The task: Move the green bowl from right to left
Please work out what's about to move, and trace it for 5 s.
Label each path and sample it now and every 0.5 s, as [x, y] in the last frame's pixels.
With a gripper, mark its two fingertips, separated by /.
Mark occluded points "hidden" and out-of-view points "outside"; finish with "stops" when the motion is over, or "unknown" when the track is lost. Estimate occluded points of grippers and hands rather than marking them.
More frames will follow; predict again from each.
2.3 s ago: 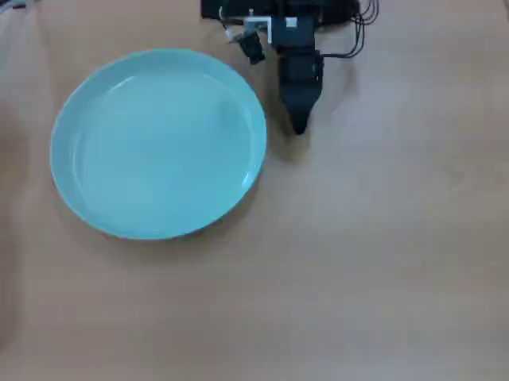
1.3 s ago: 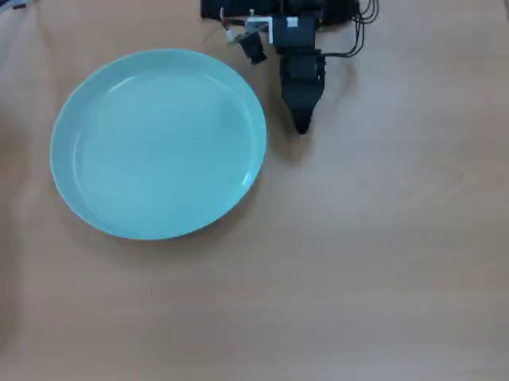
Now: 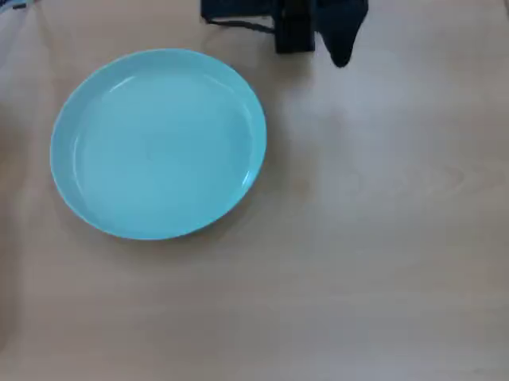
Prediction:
light green shallow bowl: [158, 144] [158, 144] [158, 144] [158, 144] [158, 144] [158, 144] [158, 145] [163, 155] [195, 186] [227, 217] [311, 232]
gripper: [347, 66]/[343, 59] [324, 54]/[339, 48] [266, 64]/[286, 61] [254, 93]/[273, 86] [247, 107]/[265, 99] [244, 121]/[262, 114] [243, 129]/[258, 124] [254, 130]/[254, 130] [261, 137]/[261, 137] [308, 150]/[308, 150] [358, 146]/[358, 146]

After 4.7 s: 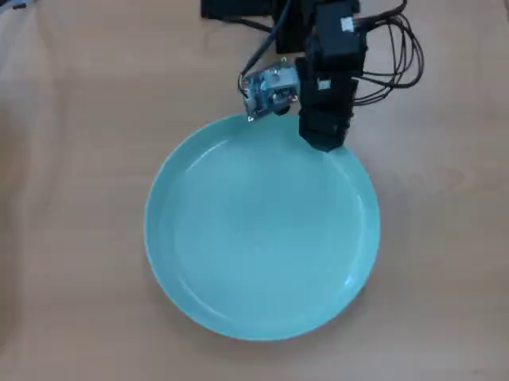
light green shallow bowl: [262, 227] [343, 236] [410, 236] [468, 223] [498, 200] [502, 197] stops
gripper: [328, 149]/[328, 149] [377, 142]/[377, 142] [416, 137]/[416, 137] [449, 127]/[449, 127] [463, 111]/[463, 111] [468, 109]/[468, 109] [472, 120]/[455, 108] [458, 115]/[431, 89] [401, 126]/[380, 104] [346, 106]/[329, 89] [324, 128]/[311, 114]

